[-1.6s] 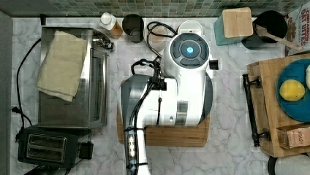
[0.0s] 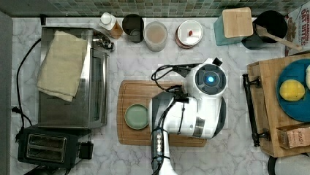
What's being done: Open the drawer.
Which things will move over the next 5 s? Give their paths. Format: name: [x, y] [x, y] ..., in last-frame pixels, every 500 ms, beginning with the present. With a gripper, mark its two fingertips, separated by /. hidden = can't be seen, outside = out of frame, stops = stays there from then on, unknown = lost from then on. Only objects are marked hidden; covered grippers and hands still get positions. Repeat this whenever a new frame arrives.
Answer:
wooden drawer with black handle: [285, 106] [285, 106] [285, 106] [285, 106] [285, 106] [285, 106] [284, 106] [283, 106] [271, 108] [256, 111] [244, 113]
gripper: [201, 89]/[179, 91] [226, 92]/[203, 94] [252, 90]/[228, 92] [260, 94]/[237, 98] [258, 105]/[237, 107] [258, 106]/[238, 107] [253, 102]/[233, 103] [252, 102]/[231, 103] [241, 104]/[221, 105] [215, 105]/[196, 107] [209, 106]/[190, 108]

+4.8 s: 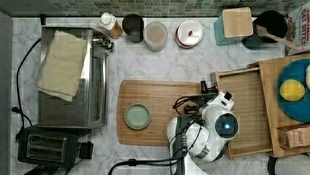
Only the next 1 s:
wooden drawer with black handle: [247, 112] [240, 113] [238, 114]
gripper: [211, 106]/[192, 107] [205, 108]/[186, 108] [202, 109]/[183, 108]

